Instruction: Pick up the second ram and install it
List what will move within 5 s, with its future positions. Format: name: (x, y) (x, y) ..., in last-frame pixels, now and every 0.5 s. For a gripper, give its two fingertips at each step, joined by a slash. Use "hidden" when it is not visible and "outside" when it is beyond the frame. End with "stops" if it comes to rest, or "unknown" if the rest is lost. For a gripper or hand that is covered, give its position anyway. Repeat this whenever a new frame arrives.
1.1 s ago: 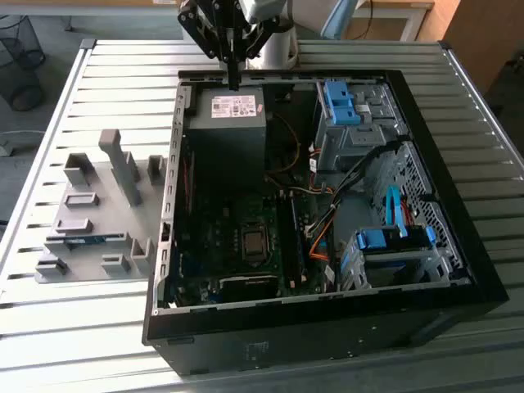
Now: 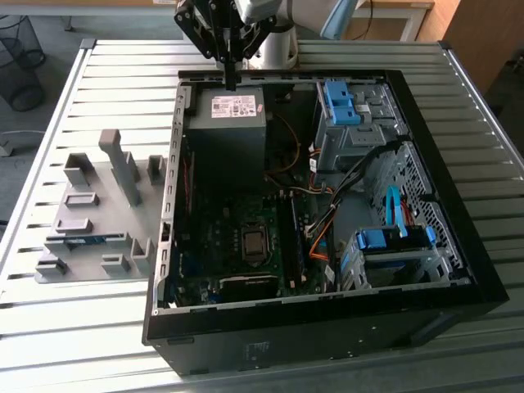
black robot gripper: (228, 89)/(233, 89) (227, 89)/(232, 89) (225, 90)/(230, 90) (223, 90)/(228, 90) (221, 90)/(226, 90) (221, 90)/(226, 90) (220, 90)/(225, 90) (219, 90)/(224, 90) (218, 90)/(223, 90) stops

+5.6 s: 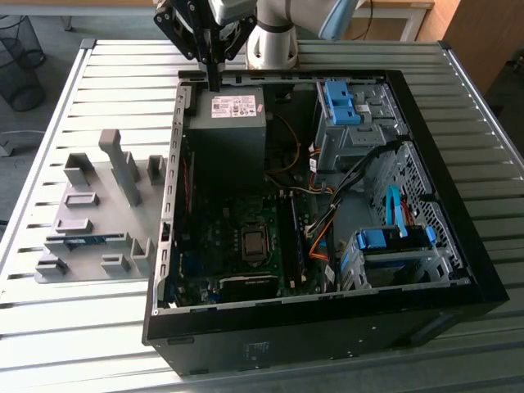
black robot gripper: (212, 91)/(217, 91) (211, 91)/(216, 91) (209, 91)/(214, 91) (208, 91)/(213, 91) (206, 91)/(211, 91) (205, 91)/(210, 91) (203, 91)/(208, 91) (202, 91)/(207, 91) stops

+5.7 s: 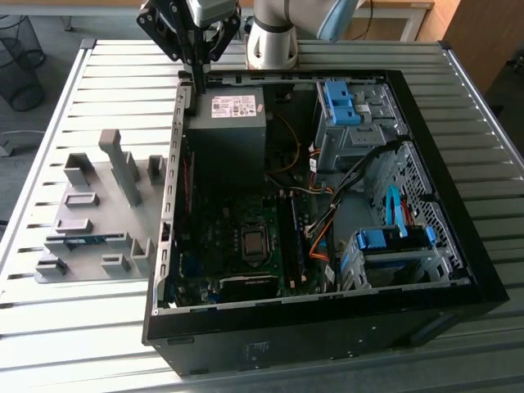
black robot gripper: (198, 93)/(203, 93) (197, 93)/(202, 93) (196, 93)/(201, 93) (195, 93)/(200, 93) (194, 93)/(199, 93) (193, 93)/(198, 93) (192, 93)/(197, 93) (191, 93)/(196, 93) stops

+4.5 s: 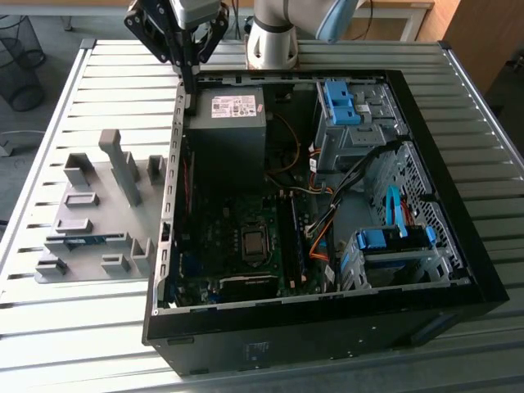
black robot gripper: (188, 93)/(193, 93) (187, 93)/(192, 93) (186, 94)/(191, 94) (184, 94)/(189, 94) (183, 94)/(188, 94) (182, 94)/(187, 94) (181, 95)/(186, 95) (180, 95)/(185, 95) (179, 95)/(184, 95) (176, 95)/(182, 95) (174, 95)/(179, 95)

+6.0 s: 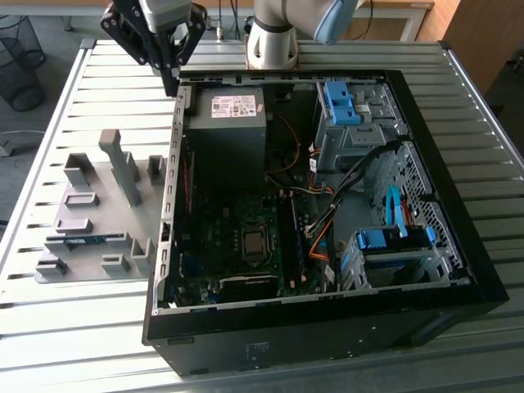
black robot gripper: (169, 96)/(174, 96) (162, 97)/(168, 97) (155, 97)/(160, 97) (142, 97)/(148, 98) (128, 98)/(133, 98) (111, 100)/(117, 100) (102, 102)/(108, 102) (94, 105)/(101, 106) (83, 112)/(90, 114) (72, 120)/(79, 122) (61, 128)/(68, 130)

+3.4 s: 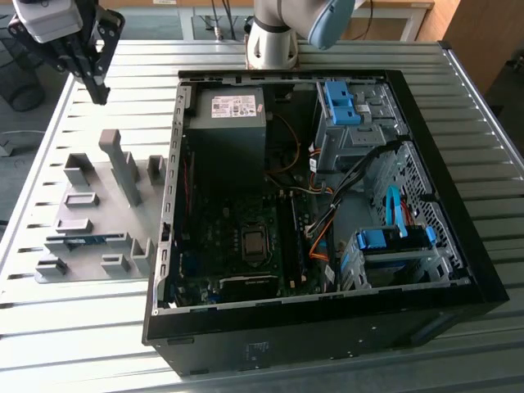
black robot gripper: (97, 103)/(103, 104) (86, 111)/(92, 112) (75, 119)/(81, 120) (64, 126)/(70, 128) (54, 134)/(60, 135) (48, 138)/(55, 140) (42, 143)/(49, 144) (38, 147)/(44, 147) stops

